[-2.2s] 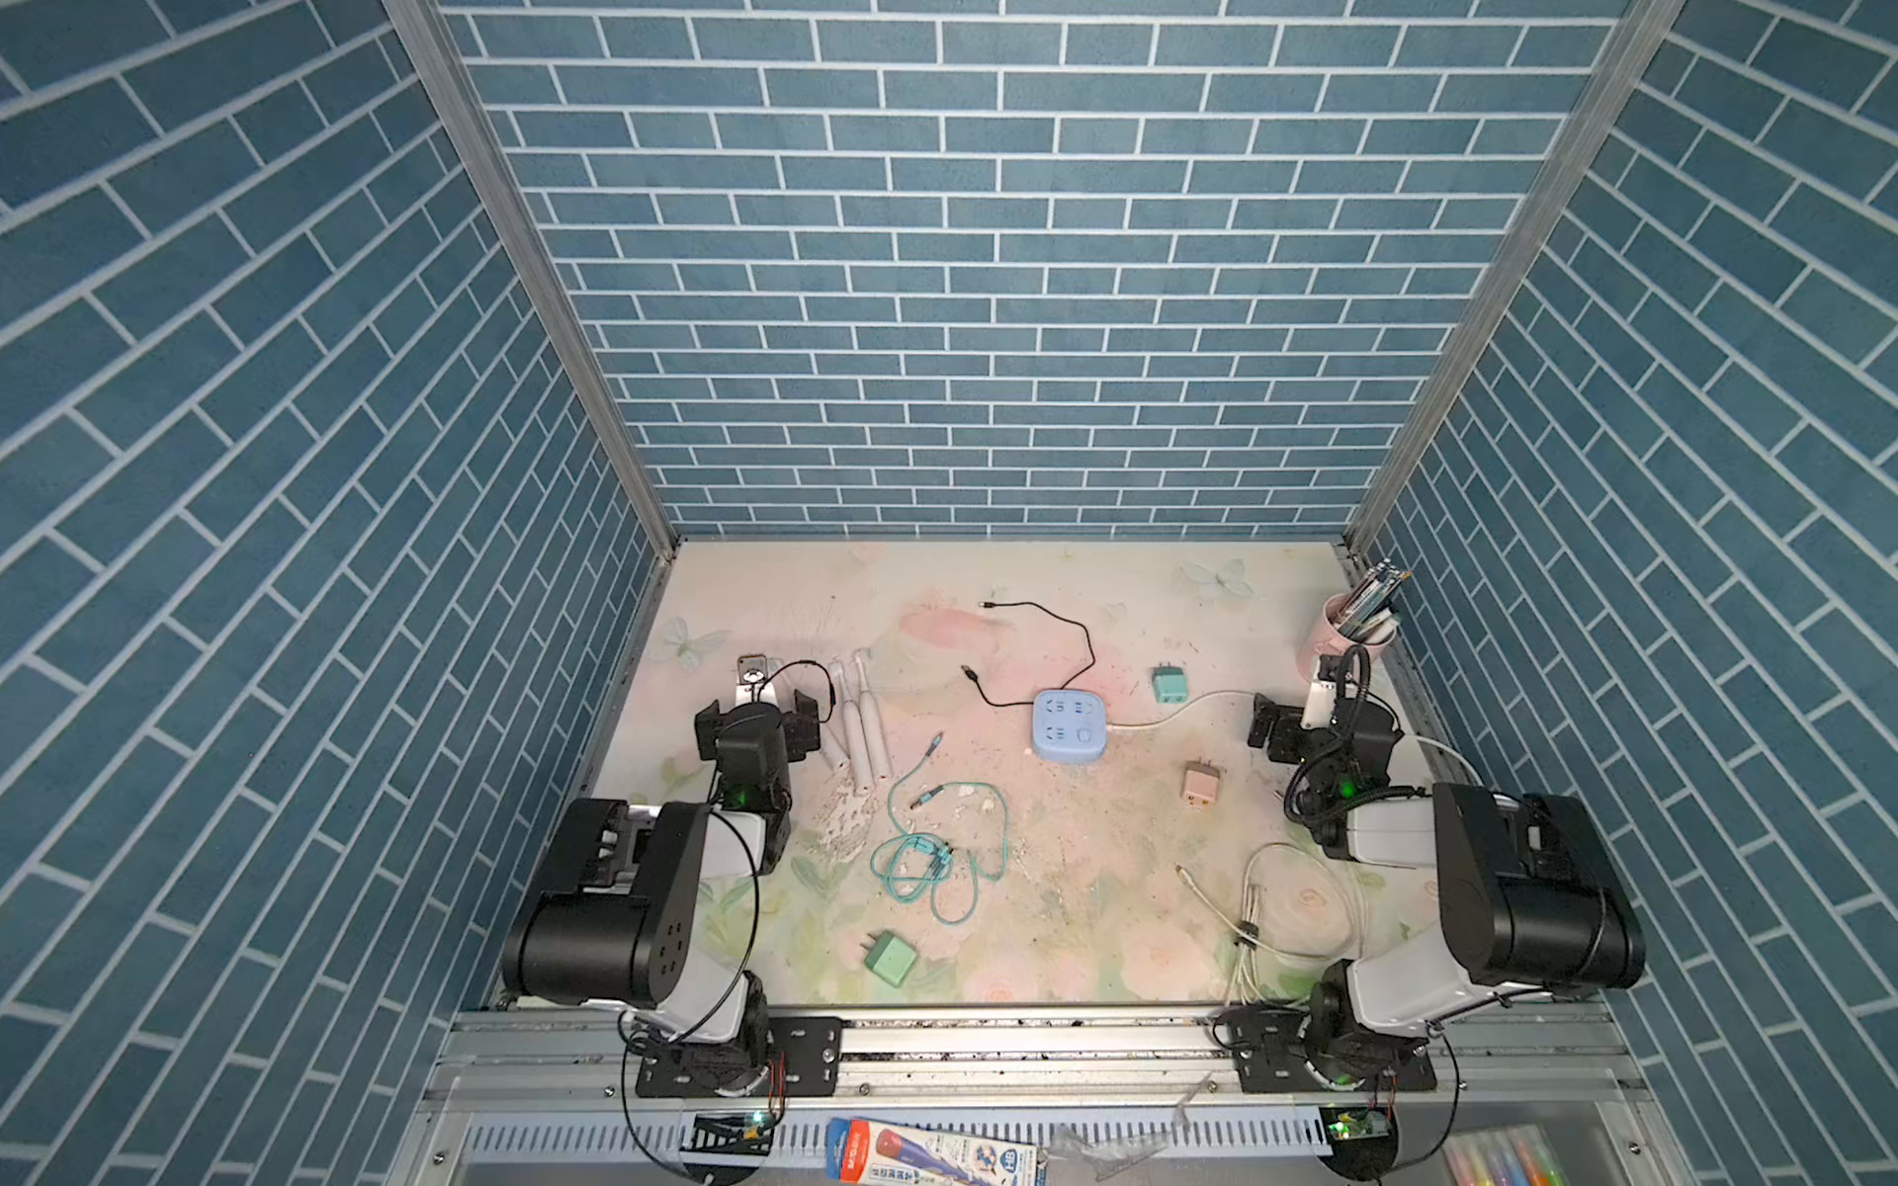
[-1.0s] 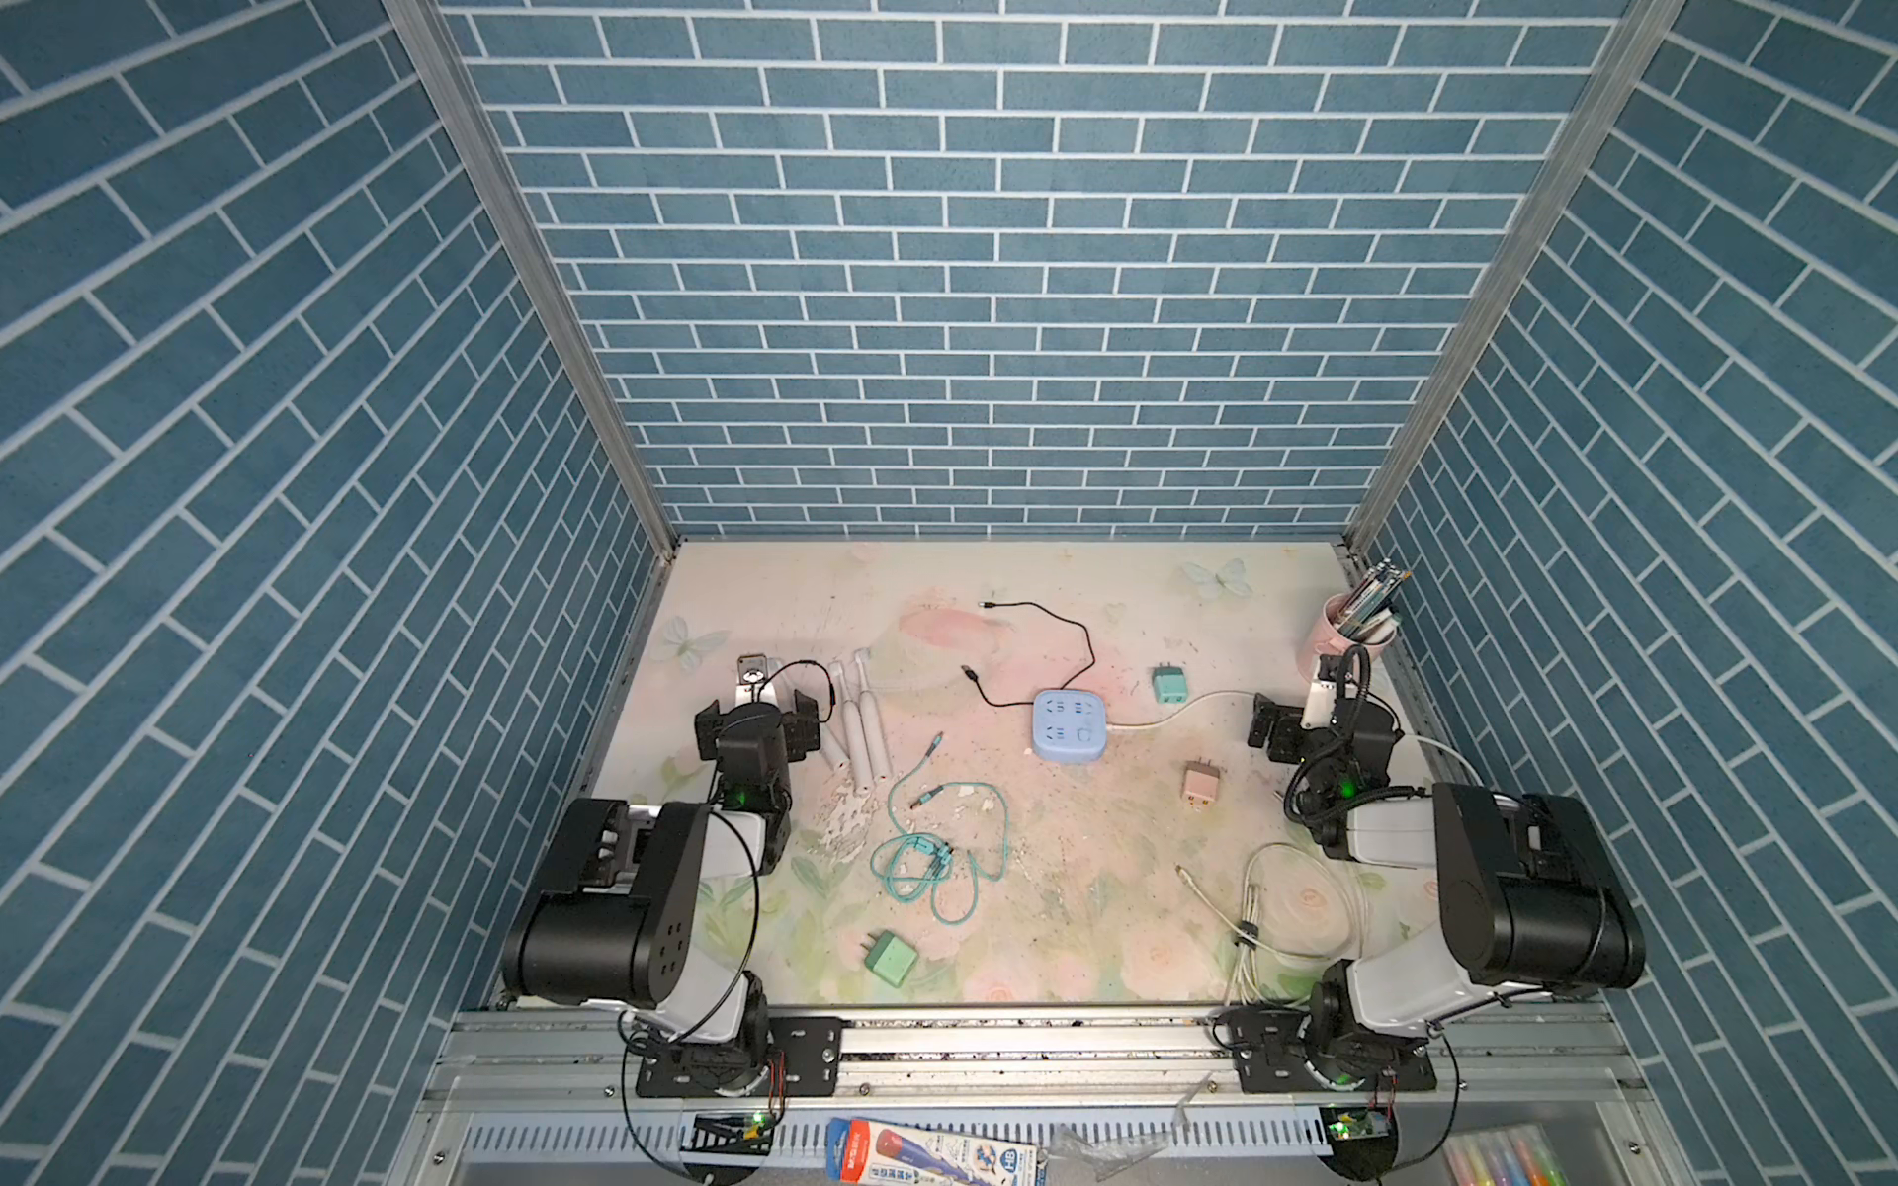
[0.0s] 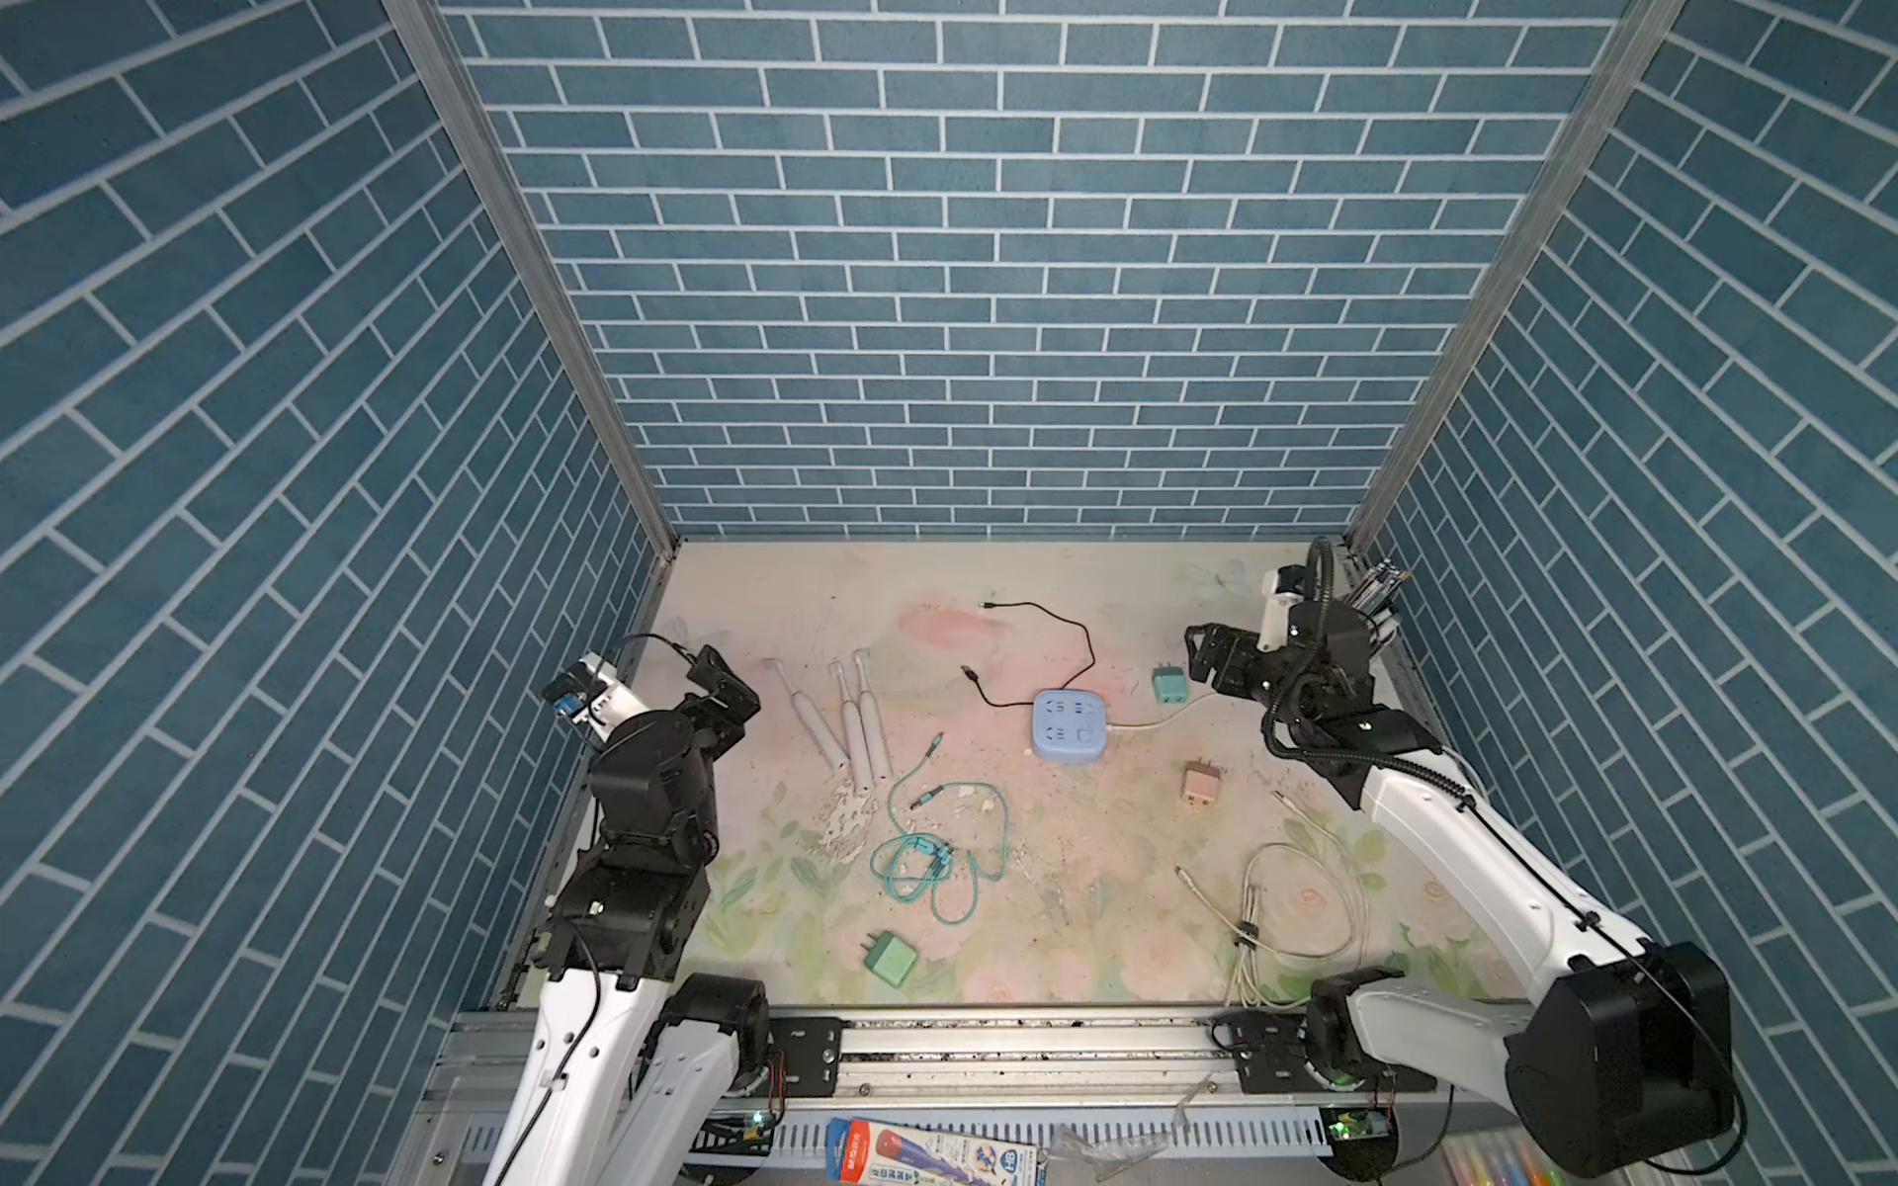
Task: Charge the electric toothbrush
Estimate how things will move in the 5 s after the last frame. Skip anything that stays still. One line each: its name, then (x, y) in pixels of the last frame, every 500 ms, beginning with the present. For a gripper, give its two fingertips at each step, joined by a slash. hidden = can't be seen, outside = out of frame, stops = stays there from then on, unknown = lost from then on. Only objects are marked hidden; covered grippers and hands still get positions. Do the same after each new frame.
white bundled charging cable: (1266, 910) (1266, 910) (1266, 910) (1266, 910) (1266, 910) (1264, 909) (1253, 897) (1212, 870) (1161, 863) stops
robot's left gripper: (643, 707)/(713, 648) (690, 758)/(769, 713) (706, 765)/(785, 724) (708, 765)/(787, 724) (711, 764)/(789, 724) (711, 765)/(790, 724) (712, 767)/(790, 726) (730, 758)/(806, 717) (792, 738)/(857, 692) (848, 730)/(909, 689) (866, 731)/(926, 694)
robot's right gripper: (1193, 632)/(1254, 647) (1140, 785)/(1191, 781) (1160, 893)/(1196, 892) (1168, 887)/(1210, 886) (1178, 893)/(1200, 892) (1186, 895)/(1188, 895) (1143, 760)/(1146, 759) (1052, 591)/(1054, 590) (1019, 715)/(1021, 713) (1038, 762)/(1039, 760) (1048, 772)/(1050, 770)

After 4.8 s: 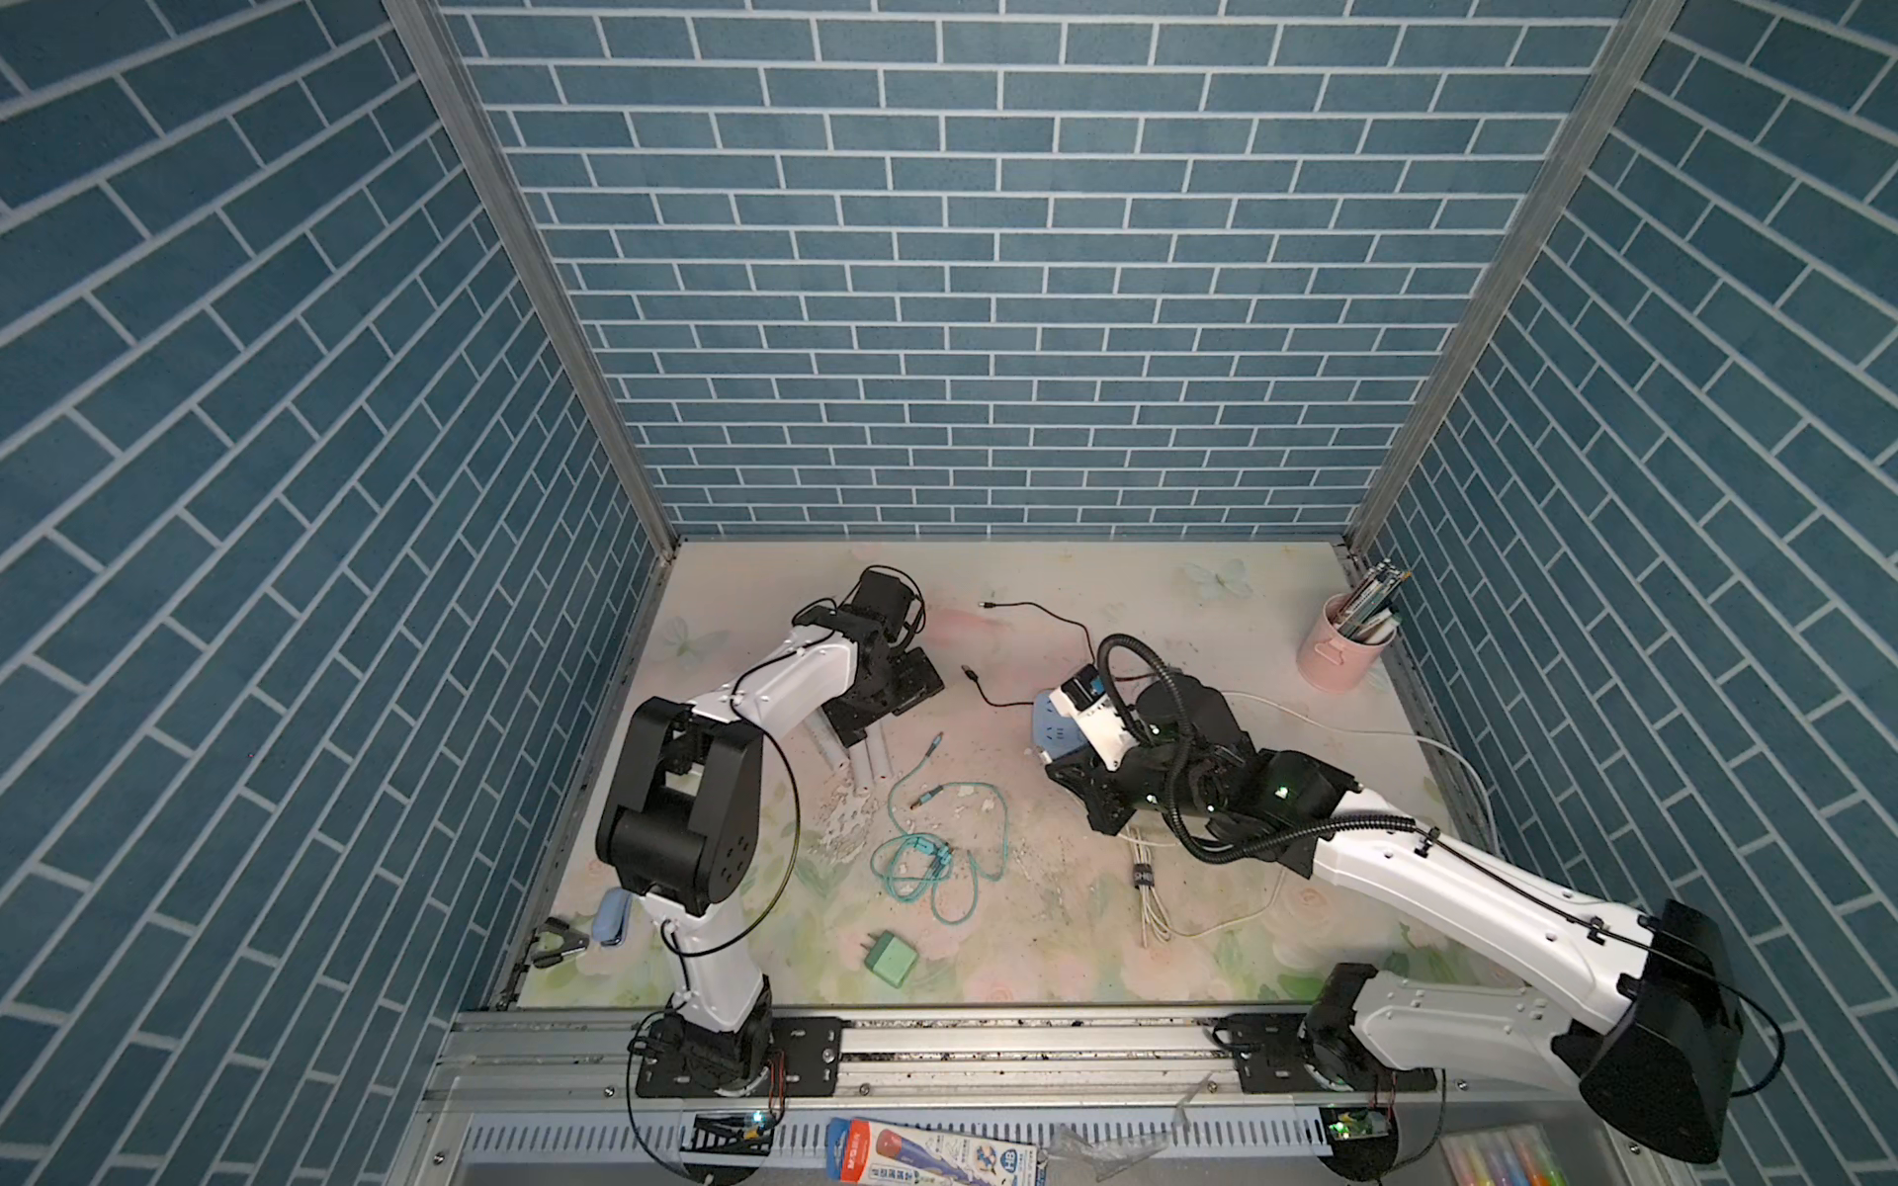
white electric toothbrush: (872, 720) (872, 720) (877, 720) (883, 718) (886, 715) (891, 713) (895, 704) (903, 707) (913, 713) (923, 717) (937, 680)
robot's left gripper: (866, 730)/(927, 692) (868, 732)/(928, 695) (872, 738)/(926, 707) (880, 740)/(926, 715) (887, 738)/(921, 719) (894, 735)/(915, 723) (895, 732)/(911, 724) (907, 702)/(922, 691) (910, 735)/(925, 721) (920, 742)/(933, 728) (951, 701)/(956, 688)
robot's right gripper: (1049, 770)/(1051, 769) (1049, 776)/(1050, 775) (1051, 787)/(1053, 785) (1049, 794)/(1051, 792) (1039, 804)/(1041, 802) (1029, 817)/(1031, 815) (1021, 823)/(1022, 822) (1002, 811)/(1003, 809) (986, 802)/(987, 800) (969, 809)/(970, 808) (991, 788)/(991, 788)

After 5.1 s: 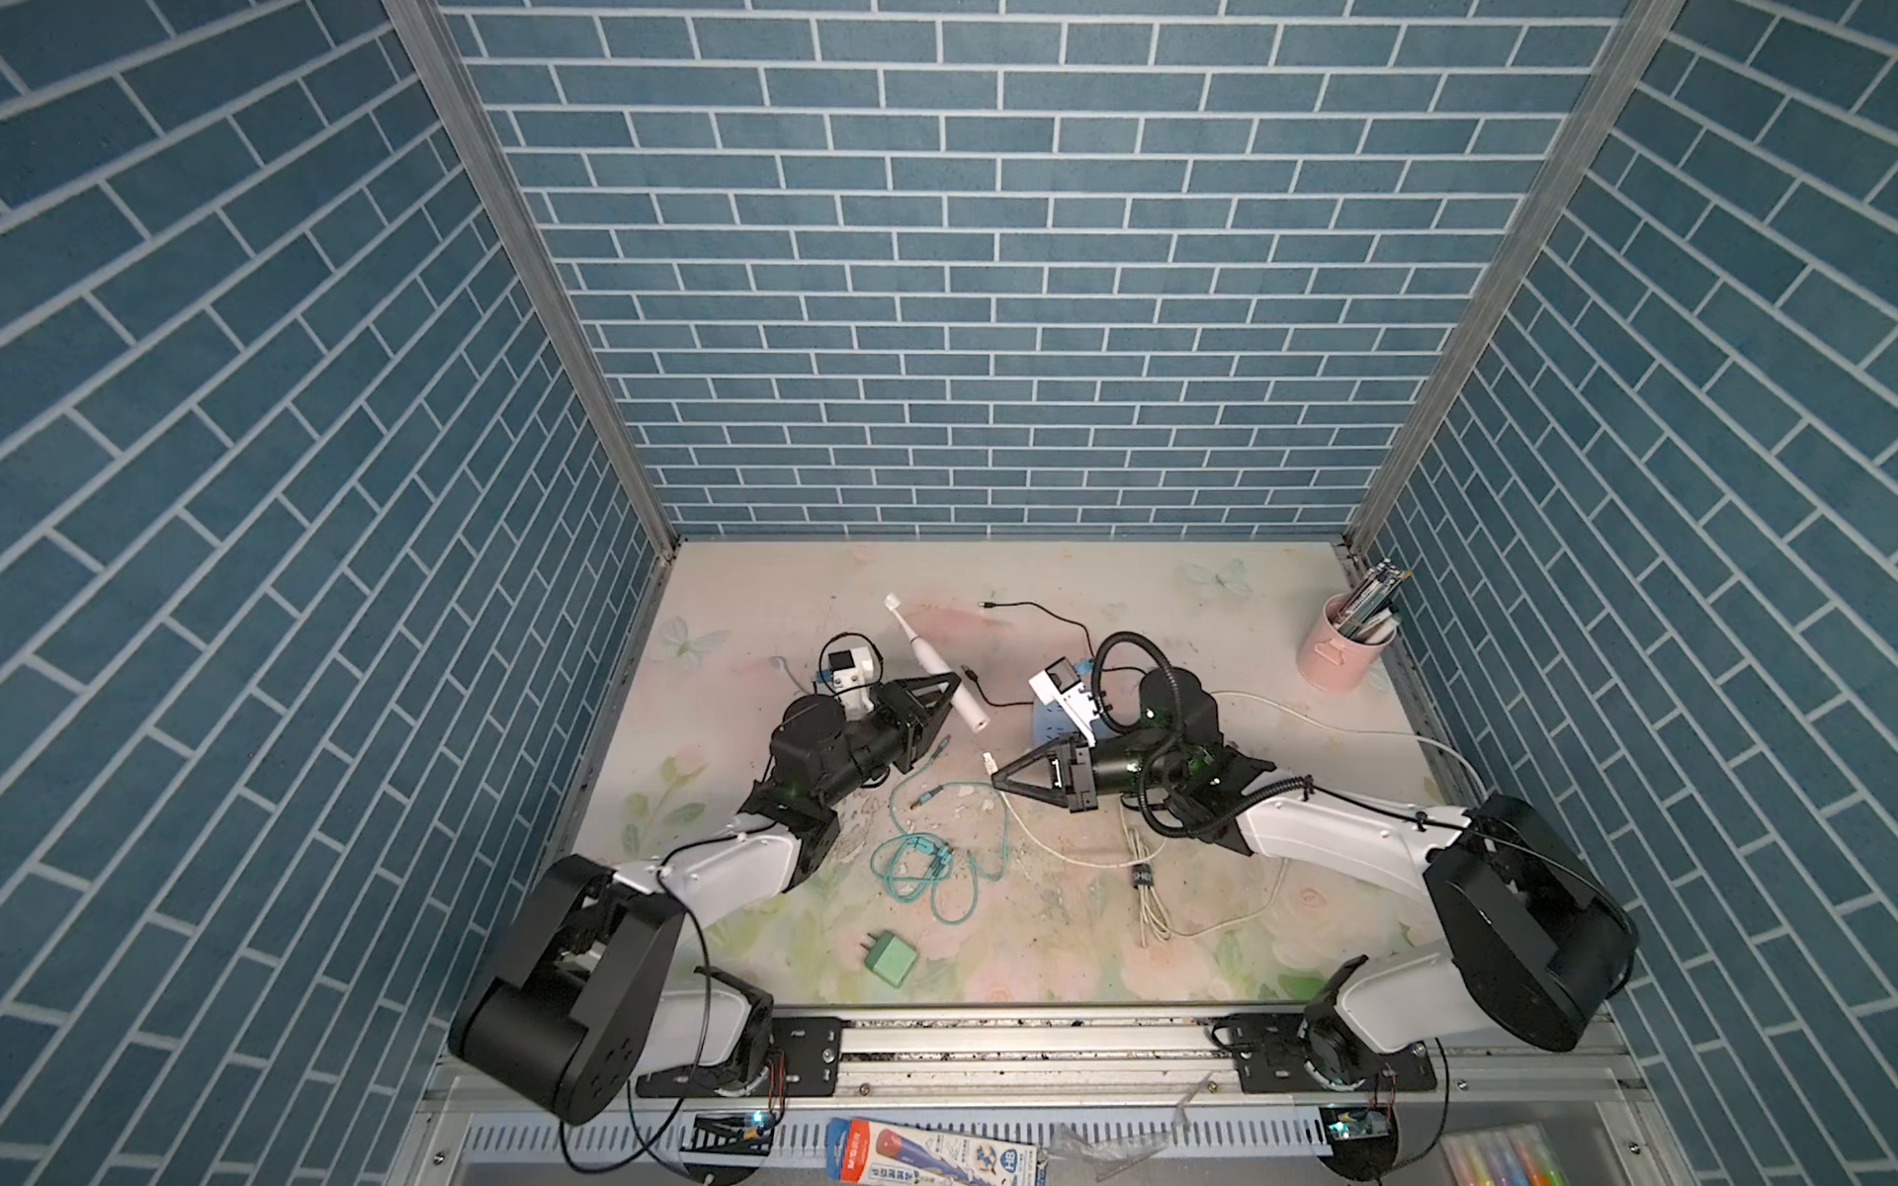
white electric toothbrush: (940, 670) (940, 650) (940, 678) (933, 716) (931, 726) (929, 737) stops
robot's left gripper: (954, 691)/(957, 678) (957, 663)/(955, 653) (951, 675)/(957, 662) (941, 731)/(951, 717) (937, 750)/(948, 736) (936, 754)/(948, 740) stops

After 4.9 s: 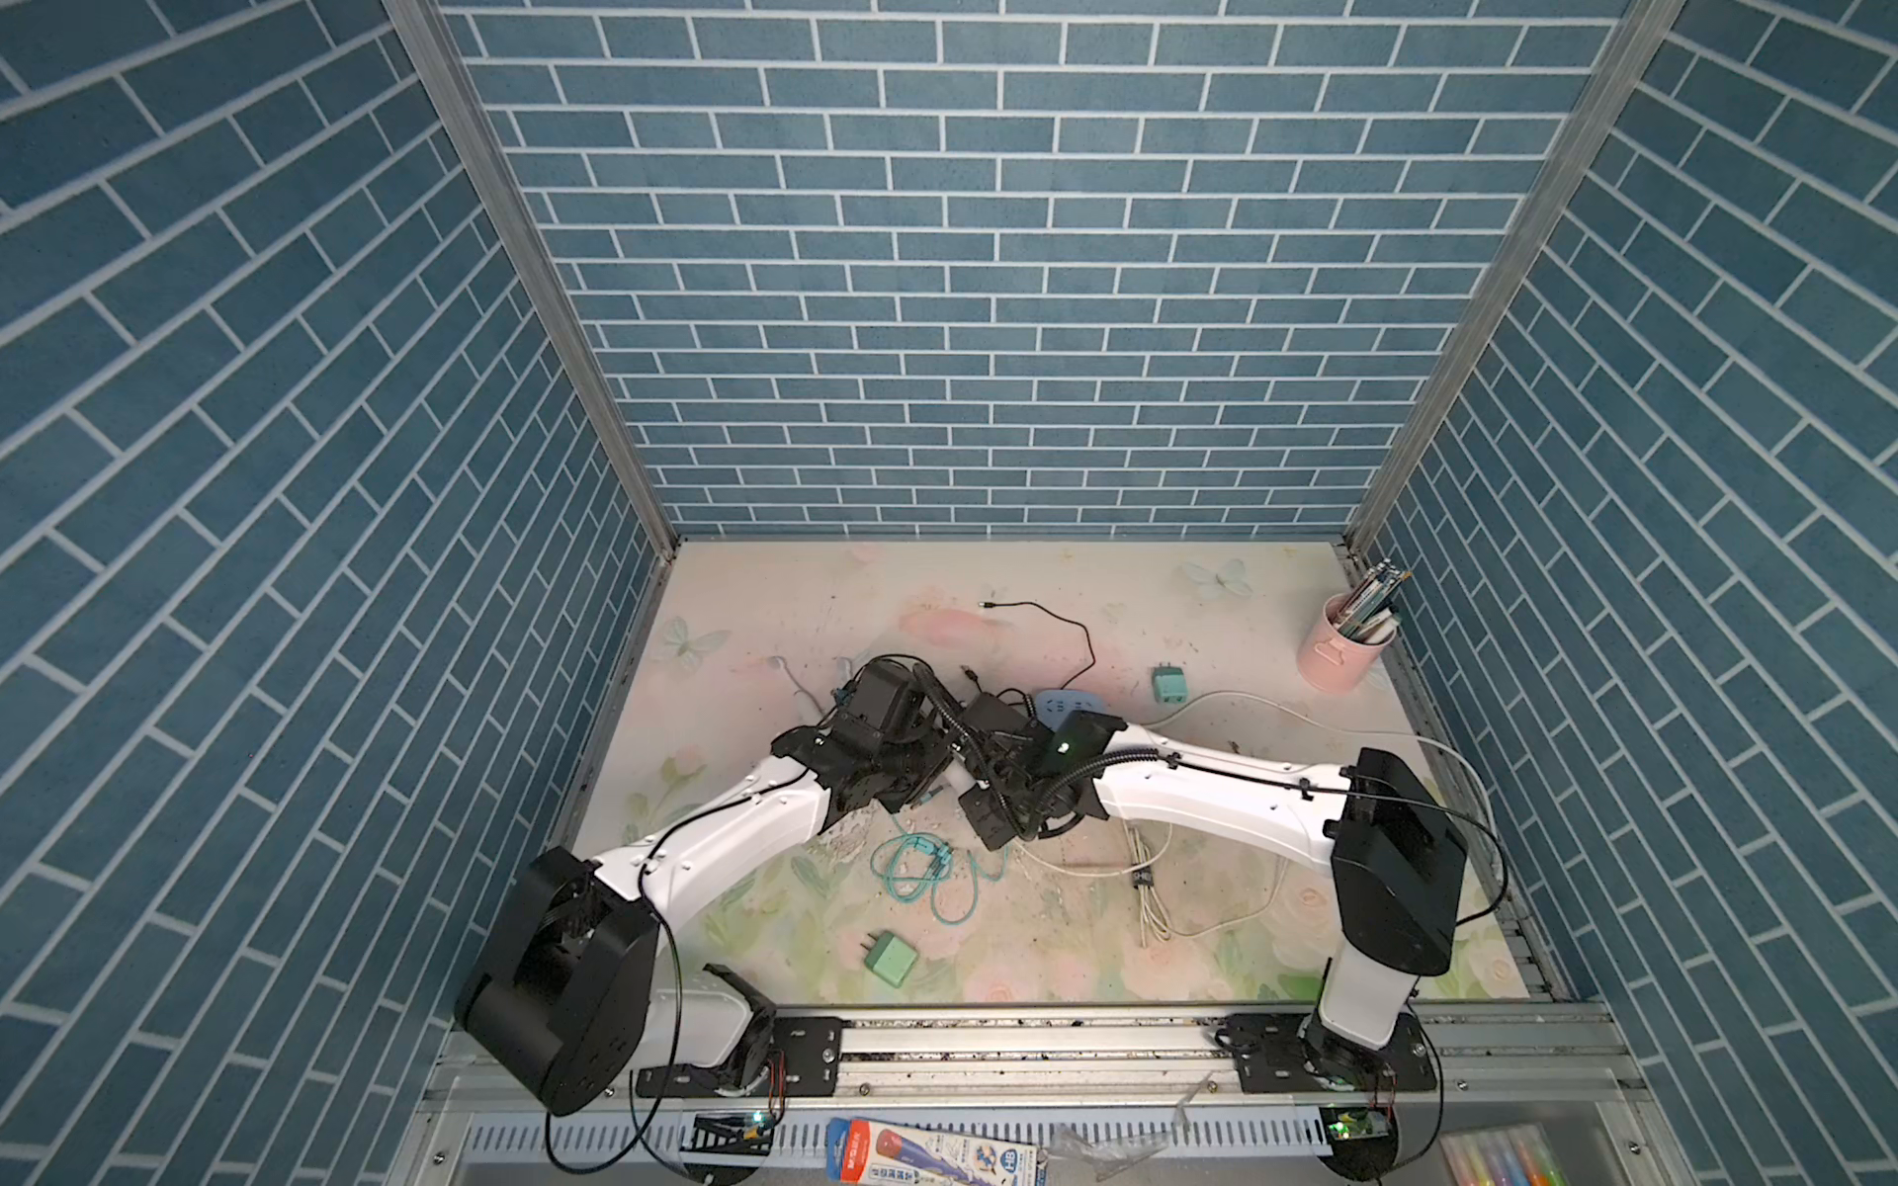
white electric toothbrush: (934, 744) (942, 749) (943, 750) (946, 745) (949, 741) (949, 735) (949, 729) (919, 715) (910, 697) stops
robot's left gripper: (939, 765)/(952, 751) (946, 769)/(958, 755) (947, 769)/(959, 755) (951, 763)/(963, 749) (954, 759)/(967, 745) (955, 752)/(967, 738) (954, 746)/(967, 732) (918, 727)/(933, 717) (912, 684)/(928, 677) (909, 709)/(925, 703) (901, 712)/(925, 703)
robot's right gripper: (984, 813)/(986, 811) (992, 815)/(994, 813) (994, 814)/(996, 812) (997, 805)/(999, 804) (999, 799)/(1001, 798) (998, 792)/(1000, 790) (998, 785)/(1000, 783) (1037, 716)/(1104, 695) (1150, 796)/(1217, 791) (1228, 764)/(1289, 784) (1224, 768)/(1269, 776)

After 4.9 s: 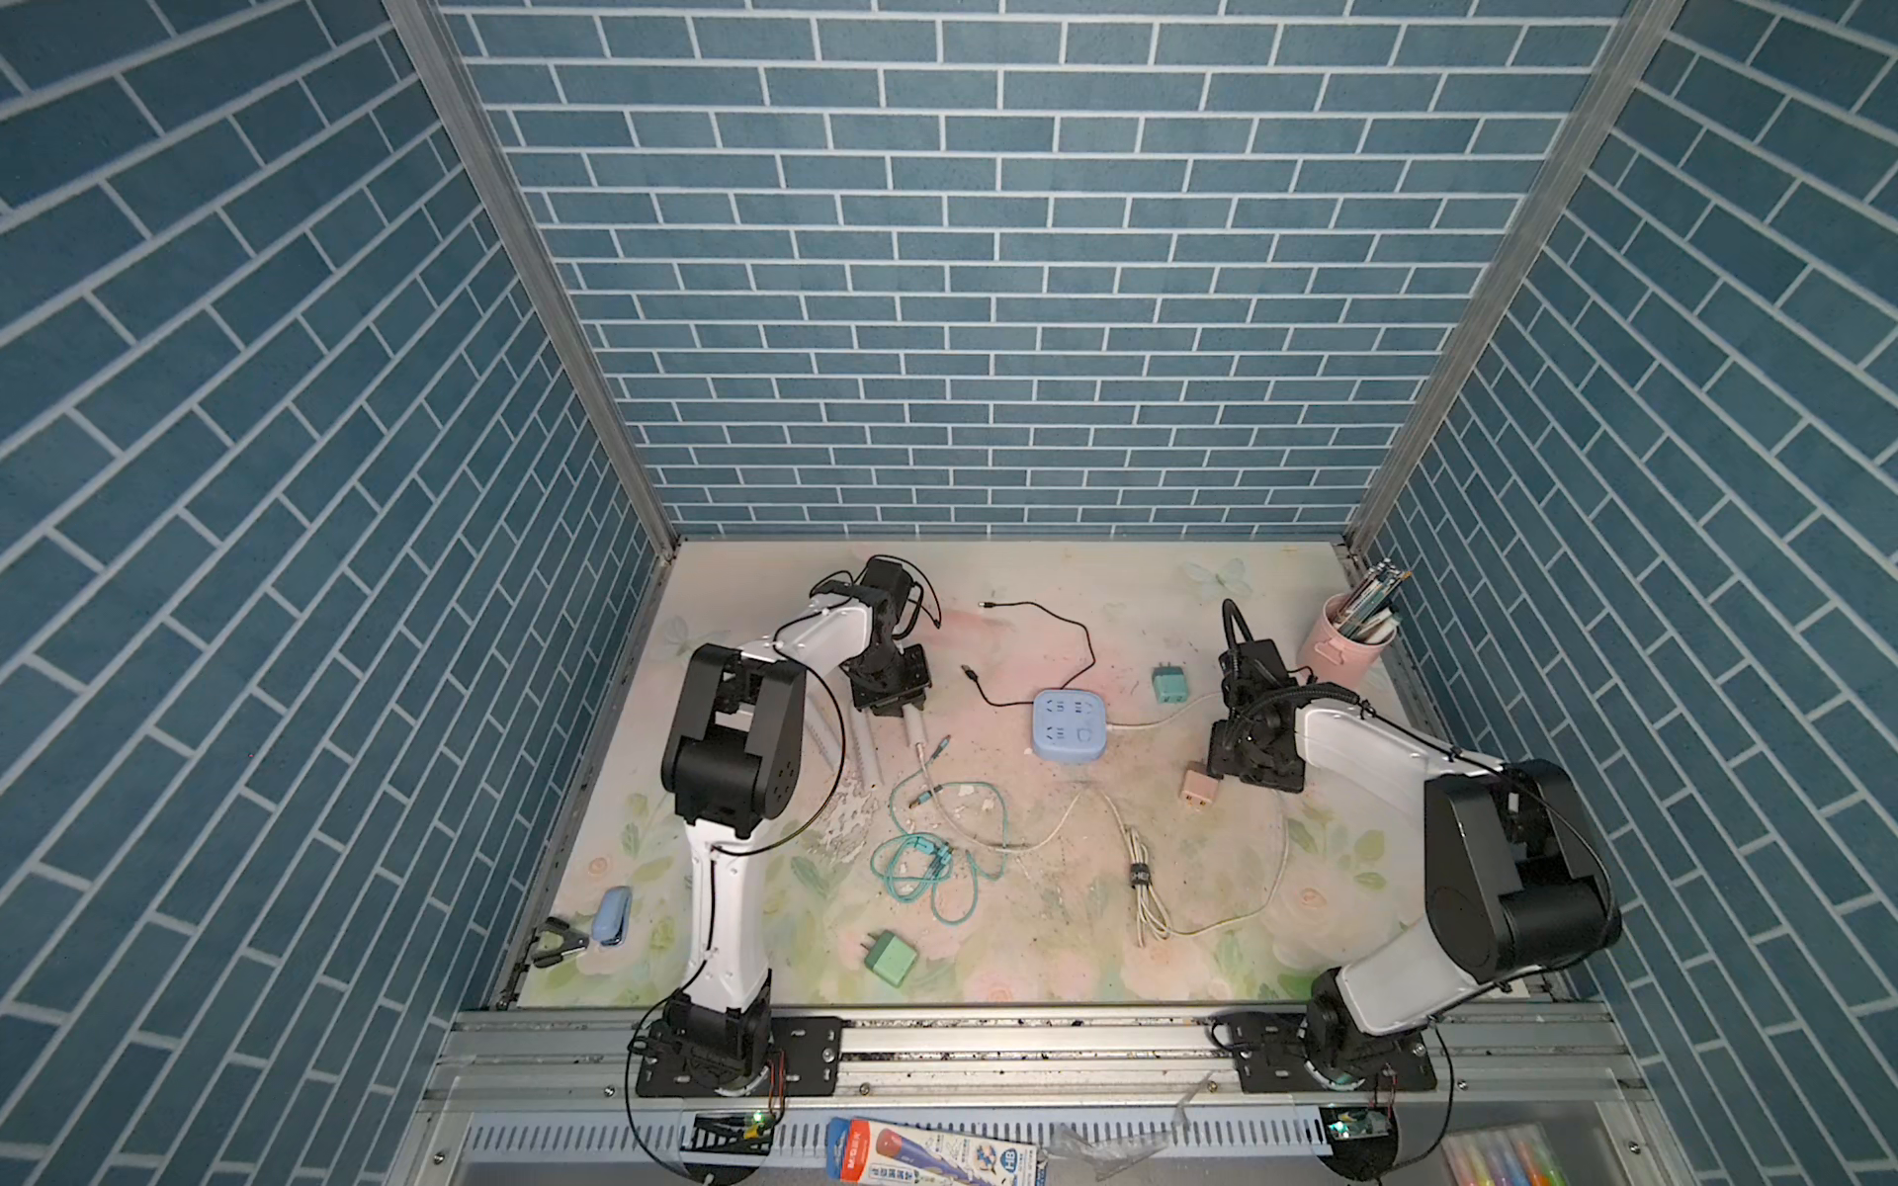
robot's left gripper: (904, 712)/(922, 705) (897, 715)/(940, 698) (905, 685)/(955, 658) (945, 705)/(988, 660) (998, 739)/(1038, 698) (1029, 773)/(1059, 749) (1047, 777)/(1060, 767) (1051, 778)/(1058, 772) (1055, 781)/(1061, 773) (1056, 765)/(1061, 756) (1056, 761)/(1064, 746)
robot's right gripper: (1223, 766)/(1273, 775) (1233, 762)/(1260, 766) (1244, 767)/(1246, 767) (1175, 718)/(1176, 718) (1066, 788)/(1067, 787) (1048, 792)/(1049, 791) (1048, 792)/(1049, 791) (1050, 794)/(1051, 793) (1062, 805)/(1082, 782) (1049, 775)/(1062, 759) (1055, 763)/(1057, 761)

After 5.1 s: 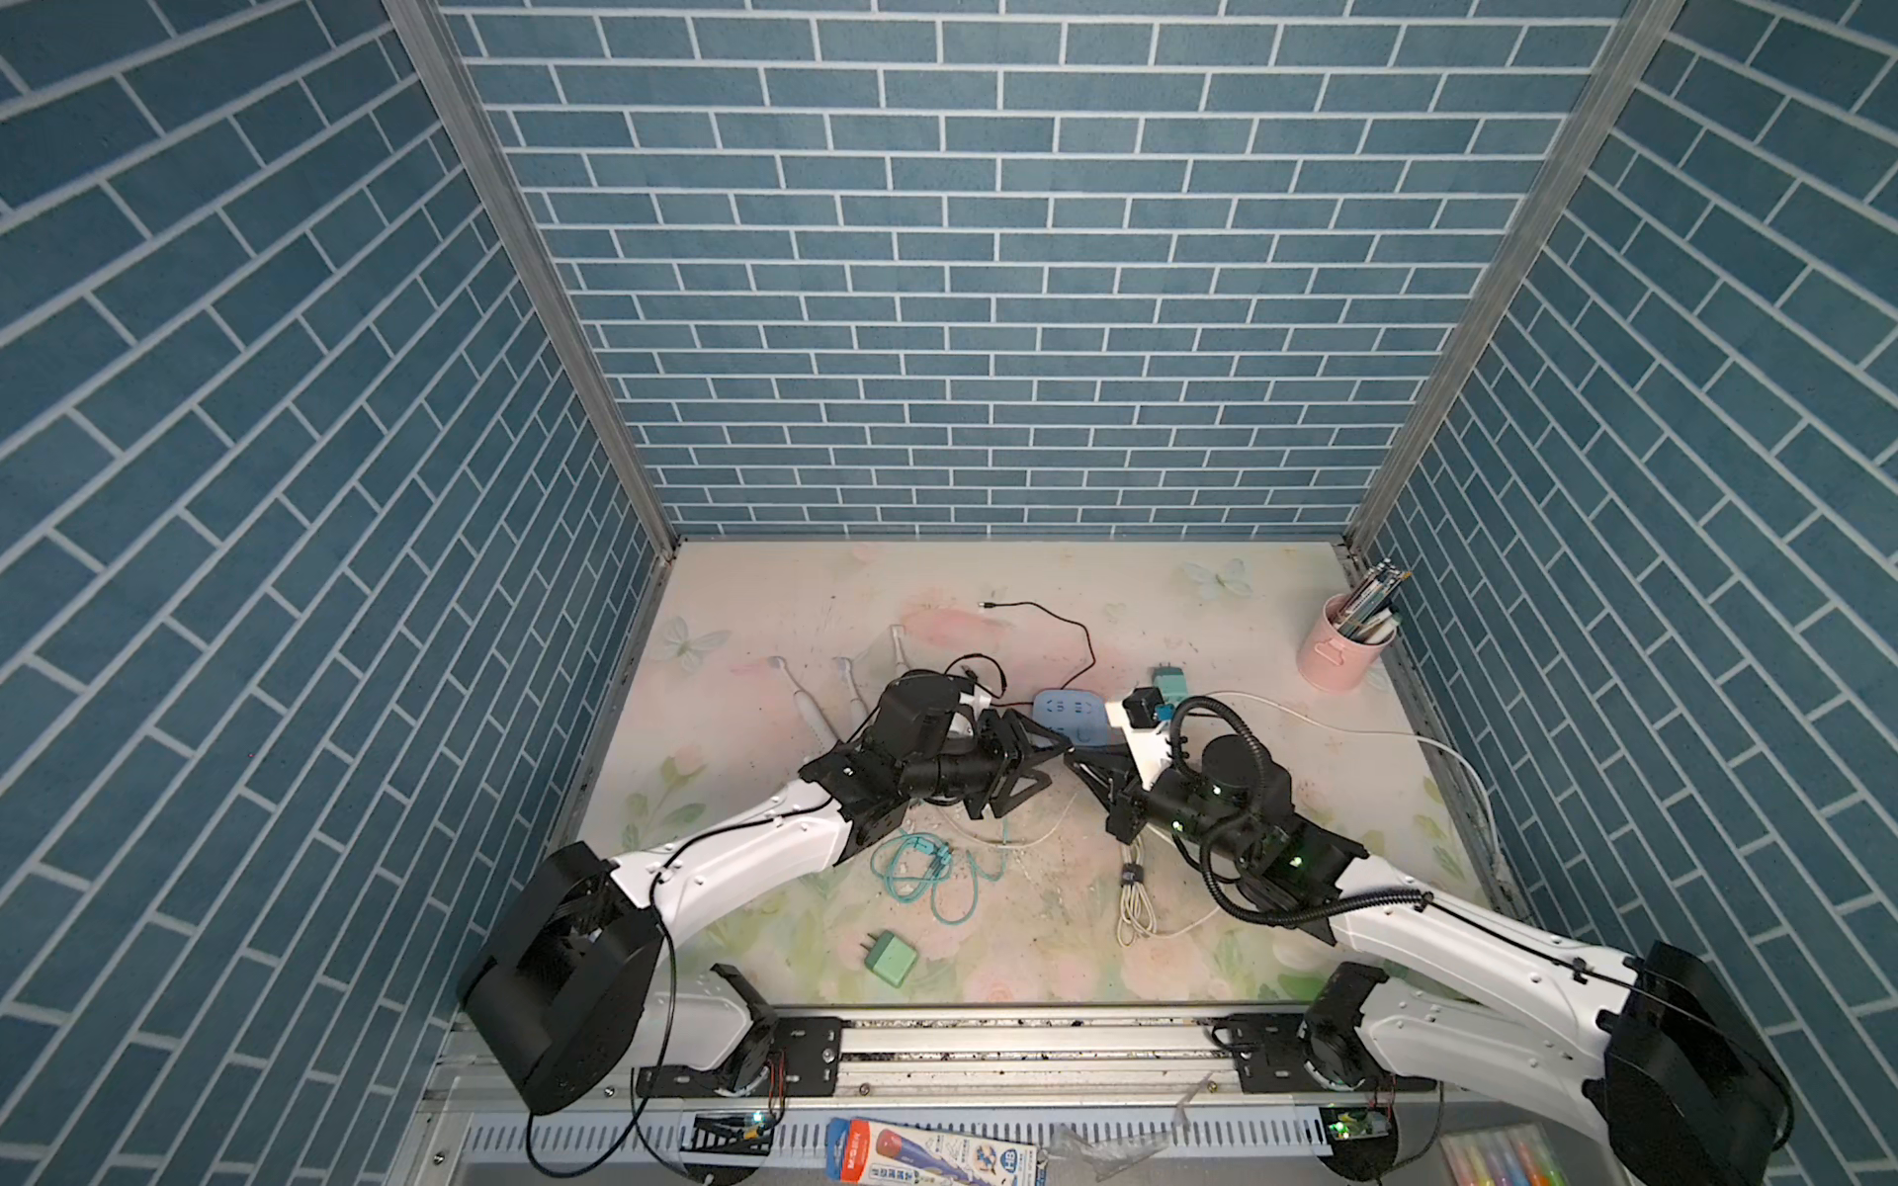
pink USB power adapter: hidden (1201, 783) (1201, 783) hidden hidden hidden (1195, 783) (1152, 754) (1085, 730) (1020, 720) (986, 713)
robot's left gripper: (1051, 775)/(1069, 742) (1025, 732)/(1083, 690) (1084, 731)/(1156, 710) (1150, 785)/(1227, 798) (1163, 780)/(1226, 796) (1186, 769)/(1228, 778) (1186, 775)/(1220, 782) (1157, 764)/(1190, 768) (1025, 671)/(1054, 656) (967, 716)/(984, 690) (976, 711)/(986, 683)
robot's right gripper: (1068, 755)/(1070, 753) (1215, 753)/(1219, 753) (1269, 795)/(1273, 796) (1317, 784)/(1321, 785) (1329, 791)/(1333, 792) (1326, 798)/(1330, 799) (1325, 799)/(1329, 800) (1313, 799)/(1317, 799) (1185, 801)/(1186, 800) (1085, 782)/(1087, 780) (1061, 772)/(1062, 770)

